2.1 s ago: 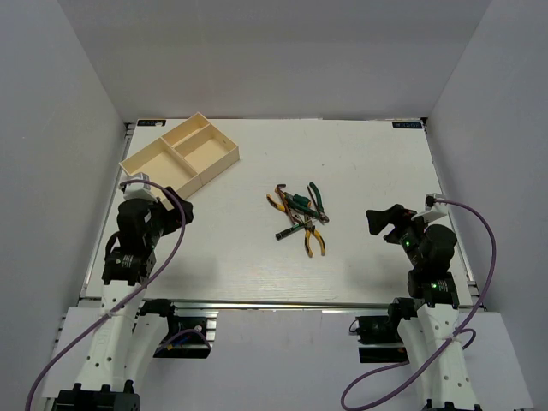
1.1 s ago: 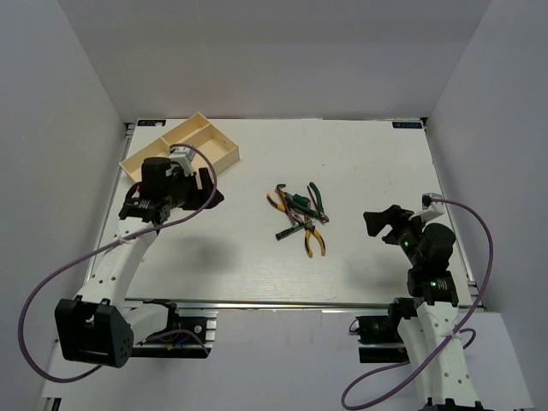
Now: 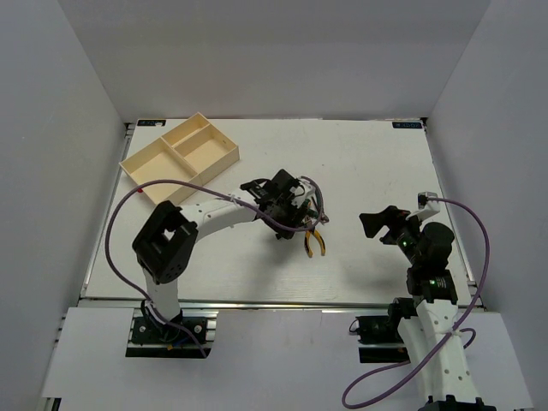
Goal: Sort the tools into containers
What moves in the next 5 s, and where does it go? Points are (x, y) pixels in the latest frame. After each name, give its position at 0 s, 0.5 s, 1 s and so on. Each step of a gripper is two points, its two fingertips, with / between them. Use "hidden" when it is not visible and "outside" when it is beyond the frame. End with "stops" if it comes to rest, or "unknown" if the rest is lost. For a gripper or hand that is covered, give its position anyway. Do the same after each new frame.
robot's left gripper: (278, 225)/(291, 235) (282, 218)/(293, 230) (283, 228)/(291, 237) (288, 234)/(291, 237) (286, 231)/(289, 234) (261, 182)/(264, 185) (227, 132)/(231, 135) (195, 115)/(199, 118) (182, 117)/(186, 120) (177, 124)/(180, 126) (179, 135)/(182, 138)
robot's right gripper: (362, 214)/(383, 217) (361, 214)/(382, 217) (361, 215)/(382, 217) (361, 215)/(382, 217) (361, 215)/(382, 217) (357, 219)/(377, 223) (346, 227)/(365, 229) (340, 230)/(359, 233) (337, 236)/(357, 238) stops

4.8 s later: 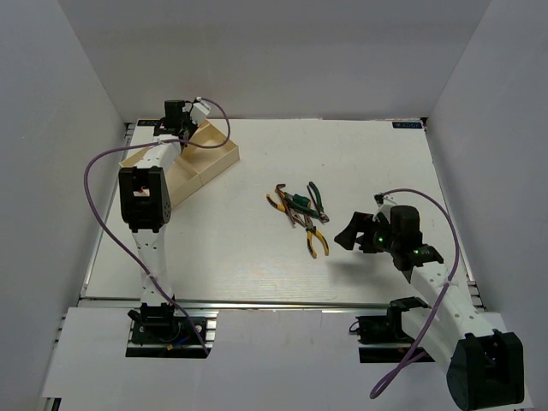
stubby green screwdriver: (300, 199) (300, 199) (300, 199) (300, 199) (300, 199) (300, 199) (300, 199) (299, 199) (299, 197) (300, 196) (303, 180)
robot's left gripper: (178, 133)/(182, 135) (178, 135)/(182, 138) (173, 128)/(186, 136) (168, 120)/(193, 123) (181, 189)/(204, 186) (185, 207)/(209, 201) (188, 208)/(212, 202) (190, 209)/(214, 203) (192, 209)/(216, 204) (193, 210)/(216, 205) (197, 208)/(218, 198)
robot's right gripper: (335, 238)/(355, 239) (335, 238)/(354, 240) (335, 239)/(354, 240) (338, 232)/(357, 231) (336, 220)/(350, 219) (316, 200)/(328, 197) (307, 193)/(316, 188) (303, 202)/(311, 198) (300, 203)/(310, 197) (301, 200)/(306, 196) (304, 188)/(312, 183)

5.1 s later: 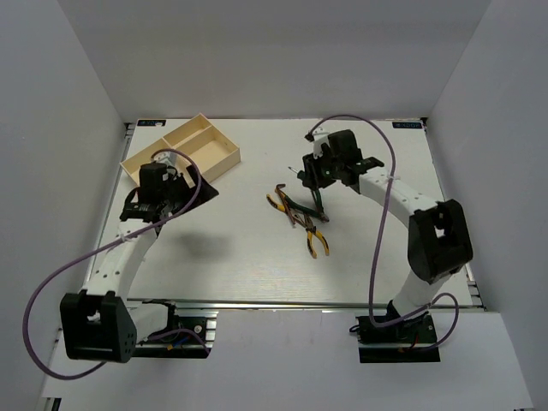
stubby green screwdriver: (304, 176) (280, 183) (260, 186) (258, 186) (255, 186) (253, 186) (249, 189) hidden hidden hidden hidden
robot's left gripper: (196, 203)/(217, 192) (211, 187)/(225, 177) (236, 188)/(249, 180) (246, 187)/(259, 179) (250, 186)/(260, 178) (253, 183)/(258, 180) (247, 183)/(252, 180) (231, 154)/(238, 152) (198, 135)/(205, 136) (179, 121)/(186, 124) (176, 128)/(183, 131)
robot's right gripper: (303, 183)/(312, 179) (277, 189)/(285, 186) (257, 191)/(265, 189) (252, 193)/(260, 191) (251, 192)/(259, 190) (252, 193)/(259, 191) (260, 198)/(276, 193) (303, 219)/(325, 212) (320, 231)/(344, 224) (323, 240)/(346, 234) (321, 243)/(344, 237)

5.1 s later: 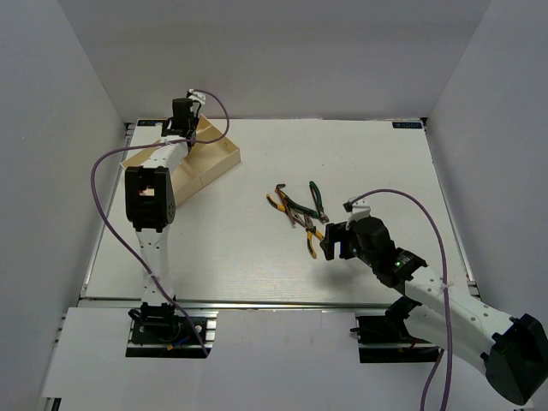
large brown hex key: (285, 203) (285, 203) (285, 203) (285, 203) (285, 203) (286, 203) (286, 202) (282, 196) (278, 197) (277, 198) (271, 195)
robot's left gripper: (176, 128)/(182, 131) (171, 127)/(187, 132) (163, 119)/(190, 115) (185, 211)/(209, 204) (186, 208)/(209, 200) (188, 209)/(211, 200) (196, 209)/(217, 201) (215, 193)/(230, 185) (251, 190)/(265, 185) (265, 189)/(275, 185) (275, 186)/(276, 186)
robot's right gripper: (321, 243)/(344, 237) (320, 243)/(344, 237) (321, 235)/(342, 229) (302, 220)/(313, 216) (286, 216)/(296, 213) (288, 216)/(292, 215) (290, 214)/(290, 214) (285, 201)/(285, 201) (279, 209)/(279, 209) (279, 212)/(279, 212) (278, 215)/(282, 213)

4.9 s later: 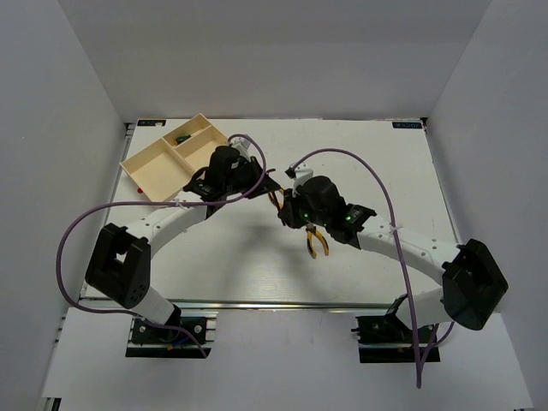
large brown hex key: (274, 196) (259, 192) (240, 175) (221, 153) (210, 148) (202, 150) (202, 155) stops
robot's left gripper: (277, 186)/(277, 186) (260, 184)/(262, 184) (239, 166)/(240, 165) (218, 141)/(219, 141) (202, 127)/(203, 127) (200, 142)/(202, 143) (195, 144)/(205, 145) (187, 143)/(213, 141) (189, 188)/(216, 185) (195, 199)/(221, 196) (197, 198)/(222, 195)
robot's right gripper: (279, 214)/(281, 213) (284, 218)/(305, 209) (307, 229)/(331, 220) (313, 234)/(337, 225) (314, 237)/(338, 228) (316, 236)/(340, 228) (316, 237)/(341, 229) (320, 237)/(344, 231) (325, 223)/(336, 220) (309, 198)/(317, 195) (308, 201)/(315, 199)

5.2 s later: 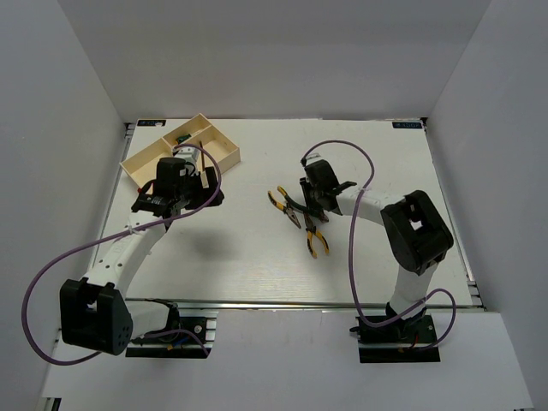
thin brown hex key: (316, 205) (316, 205) (316, 205) (317, 204) (322, 196) (311, 197) (297, 202) (292, 204) (290, 207) (286, 209) (282, 210)
robot's left gripper: (197, 198)/(222, 195) (199, 198)/(224, 196) (199, 198)/(224, 196) (201, 200)/(225, 197) (201, 197)/(225, 193) (220, 192)/(240, 188) (252, 198)/(268, 194) (271, 198)/(286, 194) (282, 195)/(290, 192) (291, 193)/(291, 193) (277, 177)/(277, 177)
robot's right gripper: (309, 202)/(316, 200) (309, 201)/(316, 199) (311, 200)/(318, 198) (315, 198)/(315, 198) (320, 188)/(320, 188) (310, 195)/(310, 195) (294, 202)/(294, 202) (288, 202)/(288, 202) (287, 206)/(287, 206) (285, 208)/(292, 205) (300, 211)/(321, 203)

